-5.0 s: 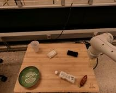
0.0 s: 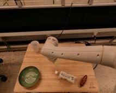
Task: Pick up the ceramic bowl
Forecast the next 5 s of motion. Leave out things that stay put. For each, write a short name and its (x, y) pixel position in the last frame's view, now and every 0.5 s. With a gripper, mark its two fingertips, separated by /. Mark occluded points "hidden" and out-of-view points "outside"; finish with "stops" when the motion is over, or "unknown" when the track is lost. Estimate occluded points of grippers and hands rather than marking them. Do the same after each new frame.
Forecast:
robot's right gripper: (57, 66)/(48, 57) (54, 69)/(44, 60) (51, 71)/(40, 63) (48, 73)/(36, 67) (45, 74)/(33, 69) (44, 75)/(32, 71) (44, 75)/(32, 71) (43, 75)/(33, 72) (44, 73)/(33, 69) (45, 74)/(32, 71) (46, 74)/(33, 71)

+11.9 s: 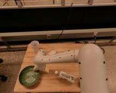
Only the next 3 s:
green ceramic bowl: (29, 76) (29, 76) (30, 74) (31, 71) (30, 69) (29, 67) (28, 64)
robot's right gripper: (46, 73)/(34, 71) (46, 73)/(34, 71) (43, 73)/(38, 72) (41, 72)/(40, 72) (41, 72)/(40, 72) (39, 70)/(38, 70) (38, 65)/(37, 65)

